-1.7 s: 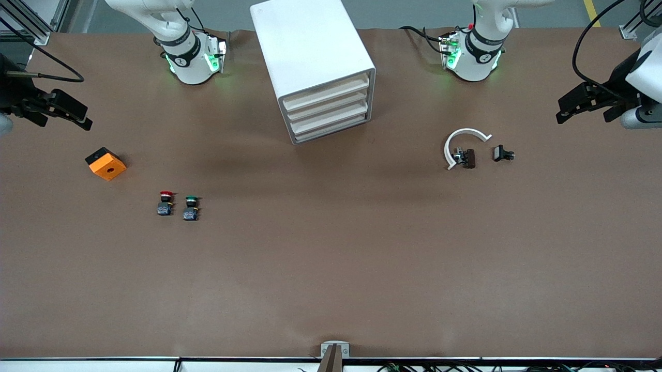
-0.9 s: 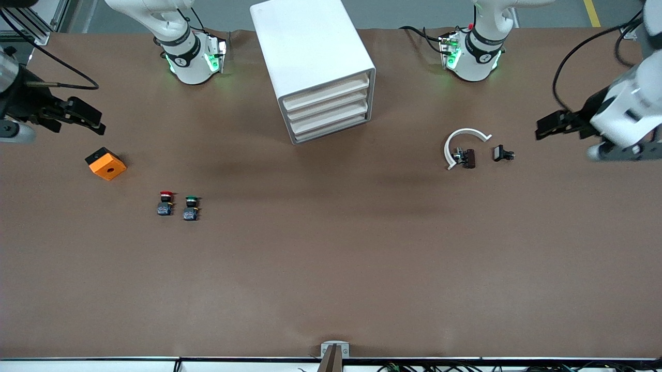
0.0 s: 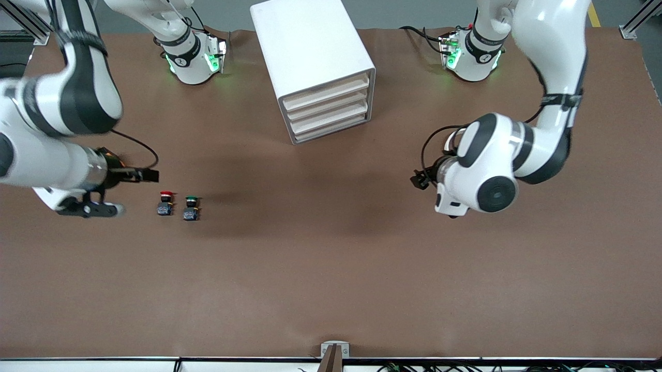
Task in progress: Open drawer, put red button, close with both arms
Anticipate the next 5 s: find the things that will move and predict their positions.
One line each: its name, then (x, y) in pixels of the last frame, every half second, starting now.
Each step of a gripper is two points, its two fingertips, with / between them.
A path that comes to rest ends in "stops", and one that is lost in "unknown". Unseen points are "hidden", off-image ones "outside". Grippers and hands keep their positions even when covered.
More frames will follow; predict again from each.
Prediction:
red push button: (165, 204) (165, 204) (165, 204) (165, 204) (165, 204) (164, 205) (162, 193) (186, 162) (256, 132) (305, 128) (331, 131)
white cabinet drawer: (317, 77) (317, 77) (317, 77) (317, 77) (317, 77) (317, 77) (318, 81) (328, 103) (336, 121) stops
robot's left gripper: (416, 172)/(442, 153) (369, 167)/(380, 140) (343, 150)/(345, 125) (330, 136)/(329, 116) (325, 120)/(323, 105) (326, 112)/(325, 102) (326, 108)/(325, 104) (338, 133)/(338, 130) (350, 154)/(349, 149) (361, 180)/(362, 154) (427, 211)/(434, 175)
robot's right gripper: (123, 177)/(156, 178) (141, 201)/(171, 201) (135, 211)/(164, 209) (146, 210)/(172, 209) (151, 208)/(174, 207) (158, 209)/(169, 208) (152, 203)/(165, 202) (173, 169)/(188, 172) (250, 132)/(262, 140) (301, 123)/(310, 134) (327, 131)/(333, 142)

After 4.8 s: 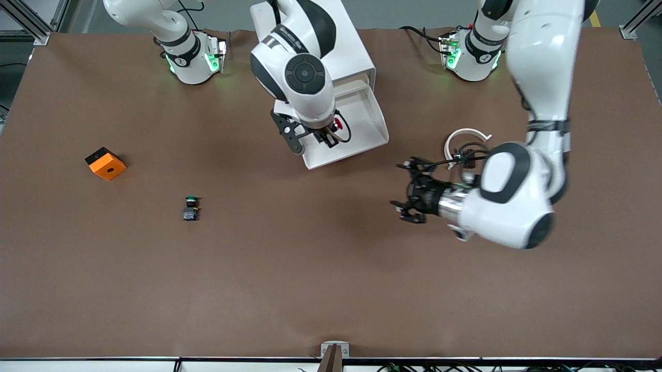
white cabinet drawer: (337, 124) (337, 124) (337, 124) (337, 124) (337, 124) (337, 124) (337, 124) (331, 110) (324, 95) (318, 80) (317, 77)
robot's left gripper: (390, 199)/(396, 166) (464, 211)/(477, 177) (501, 197)/(537, 182) (529, 190)/(569, 182) (483, 202)/(520, 199) (442, 211)/(475, 209) (380, 198)/(410, 197) (341, 174)/(368, 171) (324, 143)/(351, 138) (317, 121)/(343, 116) (316, 118)/(342, 113)
robot's right gripper: (319, 127)/(326, 138) (330, 133)/(336, 144) (327, 128)/(340, 149) (293, 120)/(312, 146) (211, 128)/(243, 144) (126, 142)/(160, 148) (74, 145)/(111, 147) (56, 138)/(95, 141) (48, 138)/(88, 141) stops

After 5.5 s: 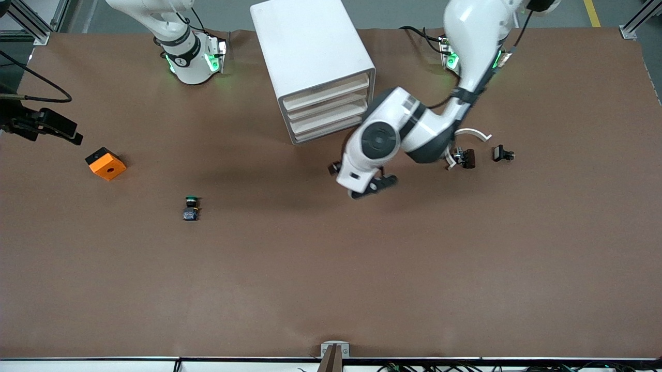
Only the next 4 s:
robot's left gripper: (337, 167)/(364, 157) (406, 215)/(434, 199) (496, 210)/(526, 192) (576, 177)/(614, 169) (584, 135)/(628, 132) (579, 119)/(622, 116) (563, 120)/(607, 119) (564, 121)/(606, 119) (557, 125)/(599, 122)

